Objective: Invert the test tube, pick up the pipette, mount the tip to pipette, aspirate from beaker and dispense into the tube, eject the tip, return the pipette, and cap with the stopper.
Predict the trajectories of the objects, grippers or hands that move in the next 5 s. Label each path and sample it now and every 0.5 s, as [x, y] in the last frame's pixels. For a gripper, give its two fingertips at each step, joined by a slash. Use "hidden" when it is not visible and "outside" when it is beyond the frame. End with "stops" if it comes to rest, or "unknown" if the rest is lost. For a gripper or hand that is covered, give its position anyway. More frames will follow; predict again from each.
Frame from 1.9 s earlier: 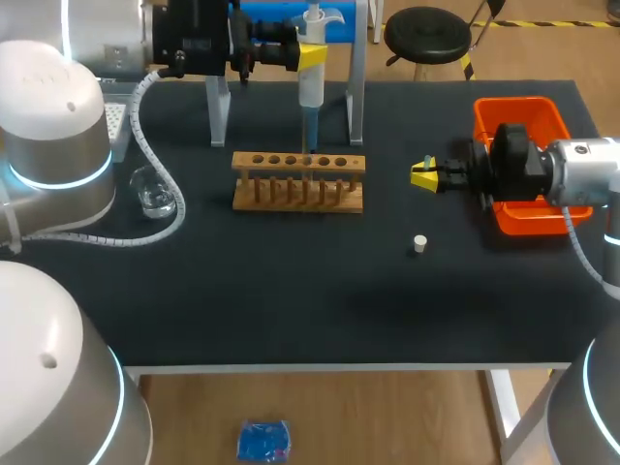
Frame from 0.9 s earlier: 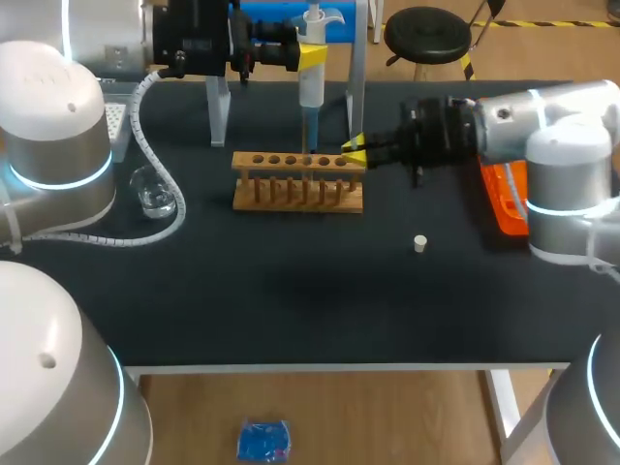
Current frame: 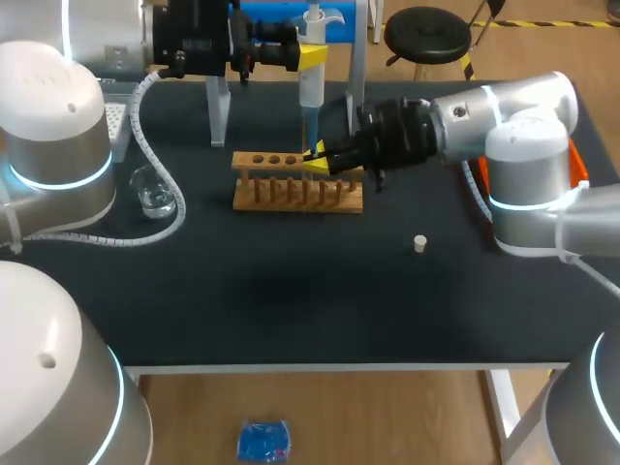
robot's right gripper: [300, 165]/[299, 162] [297, 166]/[296, 163] [298, 167]/[297, 164] [298, 170]/[297, 167] [298, 170]/[297, 167] [297, 168]/[296, 165] [295, 166]/[294, 163] [293, 165]/[292, 162] [293, 165]/[293, 162] [292, 159]/[292, 156] [296, 159]/[293, 134]

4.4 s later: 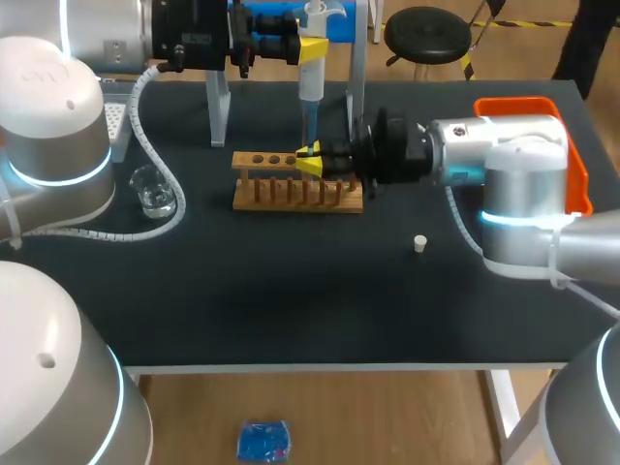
white and blue pipette: [312, 57] [312, 60] [311, 63] [311, 64] [278, 57] [220, 48] [148, 67] [140, 75] [131, 83] [126, 88] [126, 88]
blue pipette tip: [310, 159] [310, 161] [311, 163] [311, 164] [280, 154] [226, 139] [170, 143] [161, 151] [152, 160] [148, 166] [148, 166]
robot's left gripper: [324, 32]/[327, 43] [324, 37]/[327, 48] [324, 38]/[327, 48] [324, 37]/[327, 48] [321, 36]/[324, 46] [224, 15]/[229, 26] [137, 43]/[140, 54] [121, 60]/[123, 71] [130, 62]/[131, 72] stops
robot's right gripper: [292, 161]/[292, 158] [294, 157]/[292, 139] [313, 187]/[307, 142] [346, 210]/[339, 166] [347, 210]/[340, 166] [347, 210]/[340, 165] [347, 210]/[340, 165] [347, 210]/[340, 165] [347, 210]/[340, 165] [347, 210]/[340, 165] [325, 220]/[322, 178]

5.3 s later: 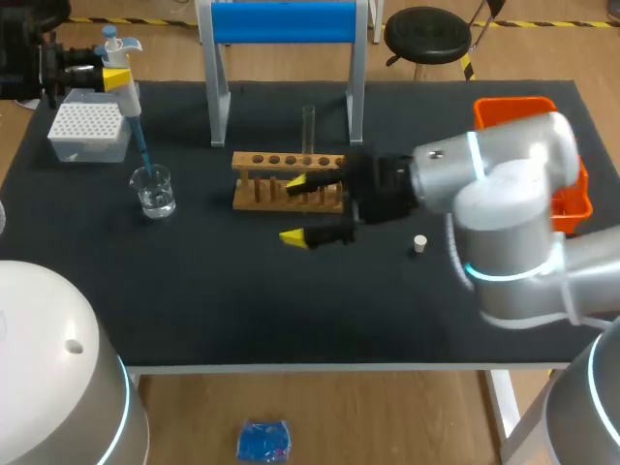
white and blue pipette: [126, 88] [126, 88] [126, 88] [126, 88] [126, 88] [126, 88] [126, 91] [127, 95] [129, 103] [131, 110] [133, 116]
blue pipette tip: [148, 166] [148, 166] [148, 166] [148, 166] [148, 166] [148, 166] [149, 168] [149, 171] [152, 177] [154, 183] [155, 186]
robot's left gripper: [129, 61]/[130, 71] [129, 61]/[130, 71] [129, 61]/[130, 71] [129, 61]/[130, 71] [129, 61]/[130, 71] [129, 61]/[130, 71] [128, 60]/[129, 71] [129, 68]/[130, 78] [131, 76]/[133, 85] [133, 84]/[135, 92] [135, 90]/[136, 99]
robot's right gripper: [279, 237]/[281, 195] [210, 231]/[217, 190] [184, 235]/[194, 195] [194, 235]/[206, 196] [201, 235]/[212, 196] stops

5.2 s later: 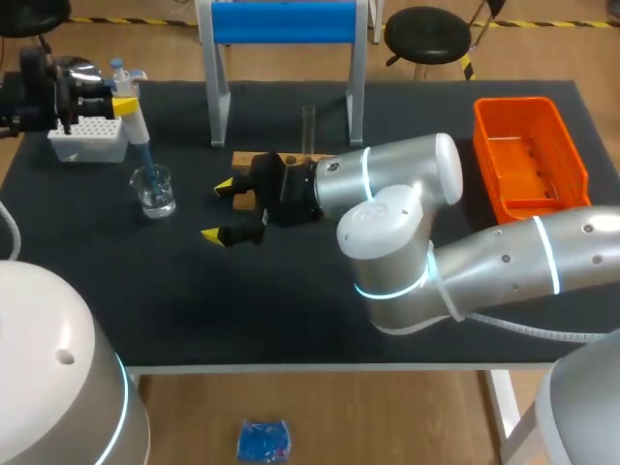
robot's right gripper: [201, 235]/[213, 196] [201, 235]/[213, 196] [202, 195]/[217, 152] [205, 131]/[219, 80] [201, 86]/[211, 40] [174, 76]/[183, 37] [165, 76]/[175, 45] [142, 59]/[144, 55] [118, 47]/[118, 47] [109, 52]/[109, 52] [108, 55]/[108, 55]

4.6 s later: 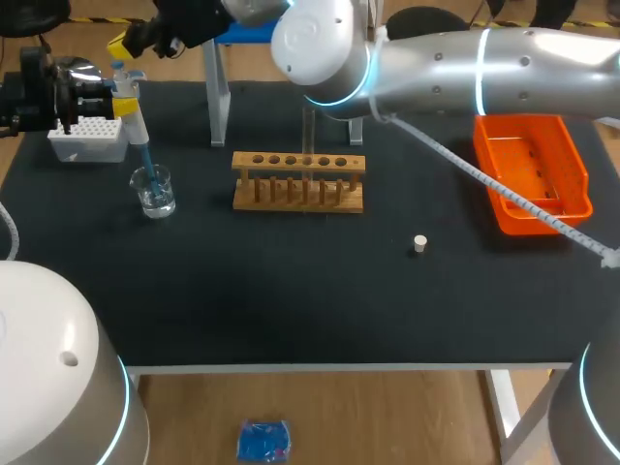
robot's right gripper: [108, 53]/[109, 53] [108, 56]/[108, 56] [107, 59]/[107, 59] [109, 65]/[109, 65] [111, 73]/[111, 73] [104, 55]/[106, 49] [149, 33]/[162, 3] [274, 60]/[289, 24] [363, 111]/[370, 75] [369, 142]/[374, 106] [359, 142]/[364, 108]

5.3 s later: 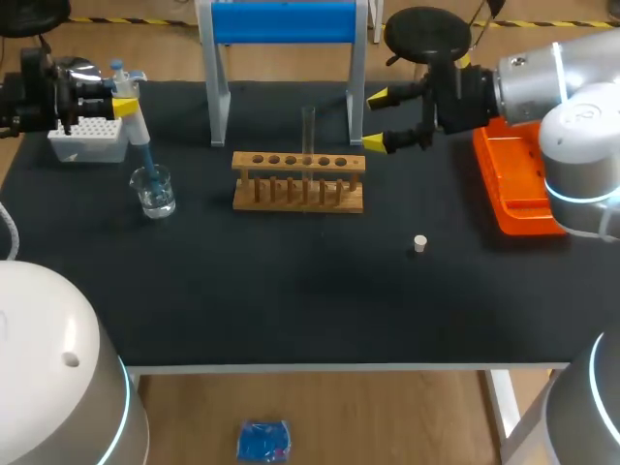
white and blue pipette: [134, 118] [129, 108] [124, 98] [125, 68] [125, 55] [137, 47] [196, 12] [266, 13] [301, 20] [306, 24] [306, 24]
blue pipette tip: [157, 188] [151, 181] [145, 173] [145, 154] [146, 146] [155, 132] [205, 71] [267, 52] [302, 65] [307, 79] [307, 79]
robot's left gripper: [136, 92]/[137, 101] [136, 92]/[137, 101] [127, 69]/[128, 78] [129, 36]/[131, 46] [129, 27]/[131, 36] [131, 17]/[134, 26] outside outside outside outside outside

